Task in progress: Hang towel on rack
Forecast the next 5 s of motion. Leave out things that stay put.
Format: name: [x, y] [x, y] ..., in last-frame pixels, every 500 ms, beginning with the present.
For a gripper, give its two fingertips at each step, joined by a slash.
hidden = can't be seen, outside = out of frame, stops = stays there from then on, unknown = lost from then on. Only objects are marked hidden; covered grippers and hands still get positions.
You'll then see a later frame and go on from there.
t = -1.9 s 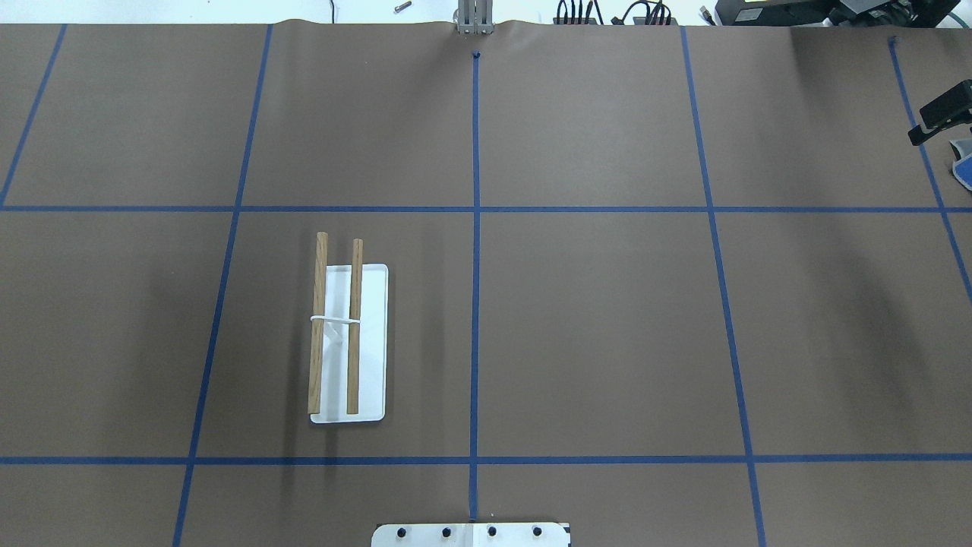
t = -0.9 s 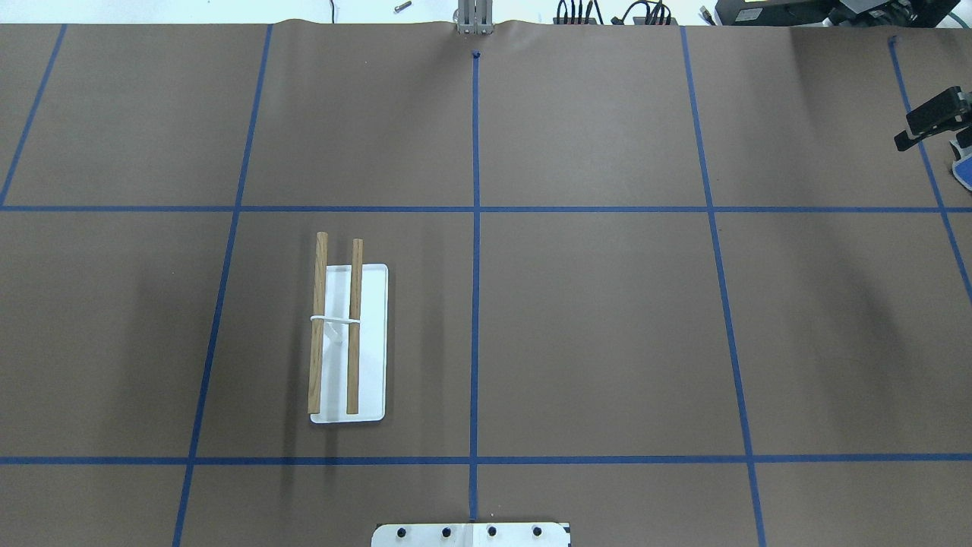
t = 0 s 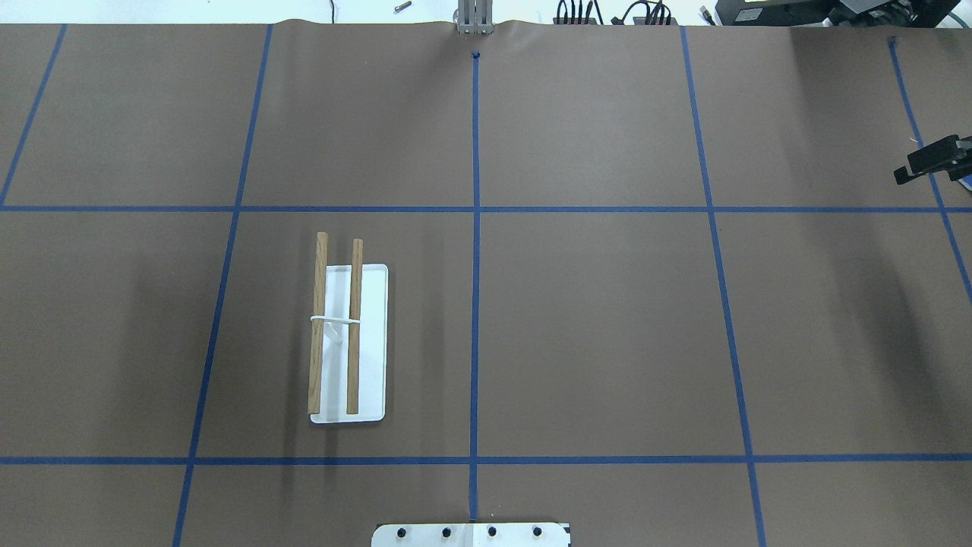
robot's right gripper: [900, 176]/[949, 172] [946, 147]/outside [970, 155]/outside [970, 176]/outside outside outside outside outside outside outside outside

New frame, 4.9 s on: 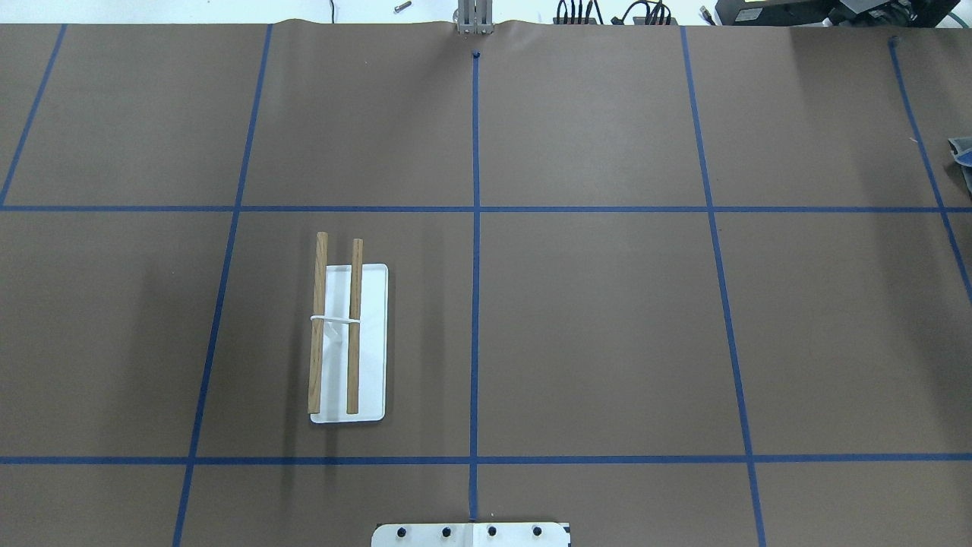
blue towel: [964, 161] [960, 162] [833, 154] [696, 144] [630, 139] [550, 138] [498, 140] [460, 148] [444, 156] [433, 164] [424, 161]
robot's left gripper: outside outside/[48, 83] [130, 100]/[172, 63] [218, 112]/[248, 53] [263, 107]/[279, 28] [328, 146]/[337, 65] [372, 175]/[376, 93] [392, 186]/[394, 104] [392, 186]/[394, 104] [394, 182]/[394, 103] [398, 175]/[398, 115]
robot's right gripper: outside outside [872, 104]/[873, 104] [739, 88]/[739, 88] [654, 80]/[655, 80] [575, 77]/[575, 77] [508, 83]/[509, 83] [478, 97]/[478, 97] [460, 107]/[461, 107] [451, 109]/[451, 109] [444, 106]/[445, 106]

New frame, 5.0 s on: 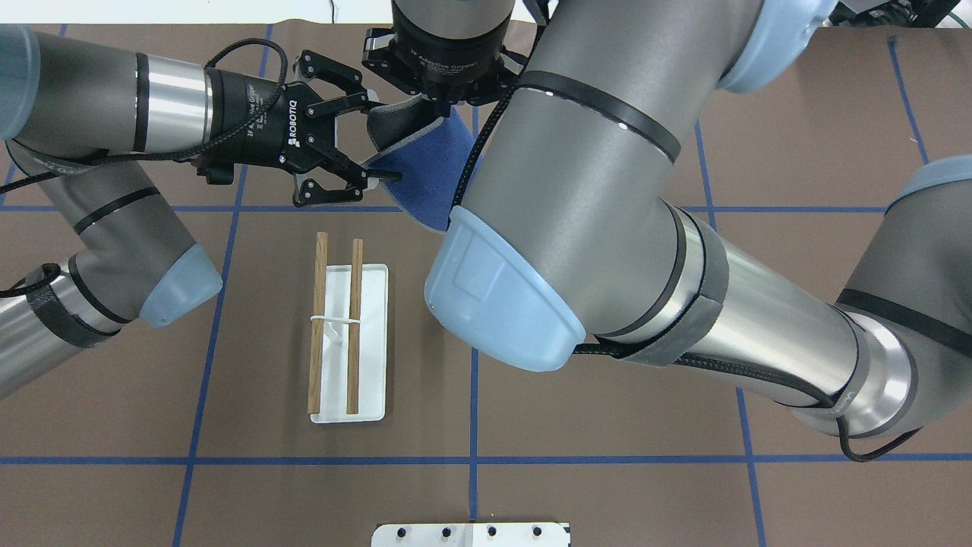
blue towel: [424, 161] [410, 172] [396, 183] [388, 190] [416, 178] [412, 228] [384, 266] [358, 300] [342, 310] [329, 299] [314, 280]
robot's left gripper: [398, 175]/[398, 115] [402, 151]/[402, 141] [392, 152]/[392, 150] [384, 157]/[384, 156] [384, 172]/[384, 171] [388, 225]/[389, 225] [366, 259]/[366, 259] [336, 288]/[337, 287] [301, 302]/[302, 301] [268, 274]/[268, 273] [259, 274]/[259, 274]
robot's right gripper: [444, 106]/[445, 106] [444, 104]/[444, 104] [442, 104]/[448, 106] [432, 105]/[495, 117] [479, 129]/[568, 143] [529, 141]/[613, 150] [561, 145]/[641, 153] [597, 144]/[676, 150] [655, 132]/[734, 133] [668, 129]/[746, 129] [668, 129]/[746, 129]

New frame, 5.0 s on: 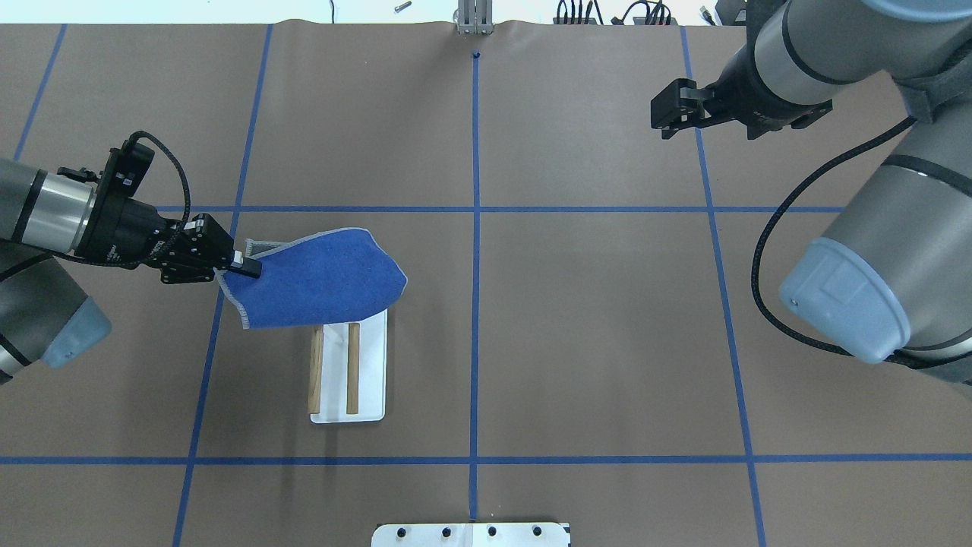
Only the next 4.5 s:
blue towel: [314, 280] [334, 282] [348, 284] stops
robot's left gripper: [259, 274]/[259, 274] [244, 283]/[258, 268] [224, 247]/[244, 216] [148, 157]/[168, 128] [41, 128]/[79, 115] outside outside outside outside outside
robot's right gripper: [668, 129]/[746, 129] [666, 129]/[745, 129] [682, 121]/[761, 121] [751, 118]/[831, 113] [803, 119]/[880, 116] [870, 114]/[940, 112] [936, 143]/outside [949, 177]/outside [961, 196]/outside [960, 193]/outside

